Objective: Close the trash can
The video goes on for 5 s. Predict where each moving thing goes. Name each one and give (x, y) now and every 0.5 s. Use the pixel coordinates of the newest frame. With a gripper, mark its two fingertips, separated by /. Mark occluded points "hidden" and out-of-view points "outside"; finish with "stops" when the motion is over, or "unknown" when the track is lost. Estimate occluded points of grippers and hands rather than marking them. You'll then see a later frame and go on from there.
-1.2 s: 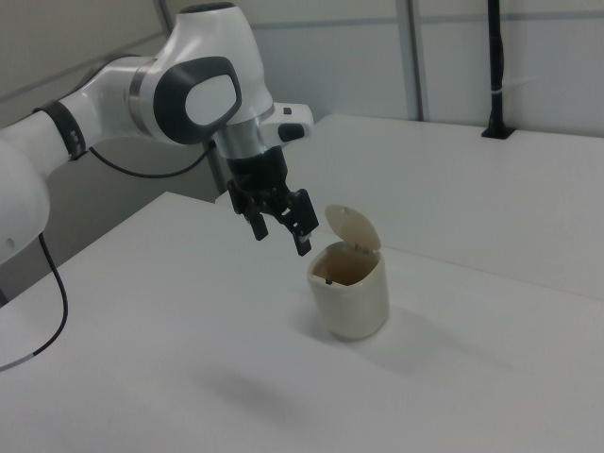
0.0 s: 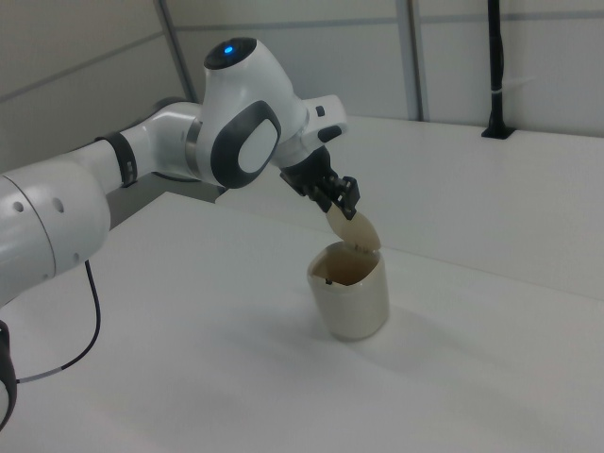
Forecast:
cream trash can lid: (353, 227) (353, 227) (352, 233) (349, 243) (347, 253) (345, 259) stops
gripper: (353, 215)/(329, 209) (351, 201)/(350, 201) (359, 207)/(358, 207) (349, 232)/(349, 232) (344, 254)/(343, 254) (340, 267)/(340, 267) (339, 274)/(339, 274) (339, 276)/(339, 275) (339, 276)/(339, 276) (338, 262)/(336, 262) (328, 258)/(304, 254)

